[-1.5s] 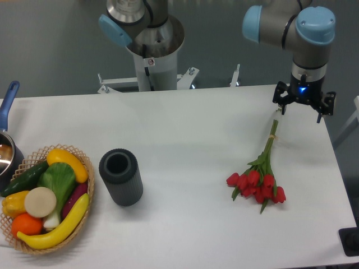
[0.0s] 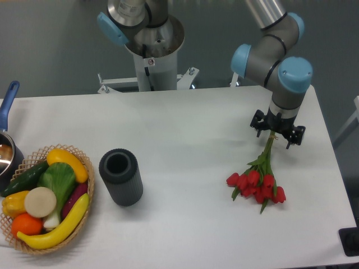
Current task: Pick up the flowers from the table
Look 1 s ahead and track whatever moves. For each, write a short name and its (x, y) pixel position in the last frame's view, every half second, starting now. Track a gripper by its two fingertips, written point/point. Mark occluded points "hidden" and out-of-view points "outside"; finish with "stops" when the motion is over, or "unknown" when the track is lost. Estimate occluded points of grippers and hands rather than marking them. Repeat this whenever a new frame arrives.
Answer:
gripper: (258, 137)/(288, 149) (257, 147)/(278, 157) (266, 147)/(271, 150)

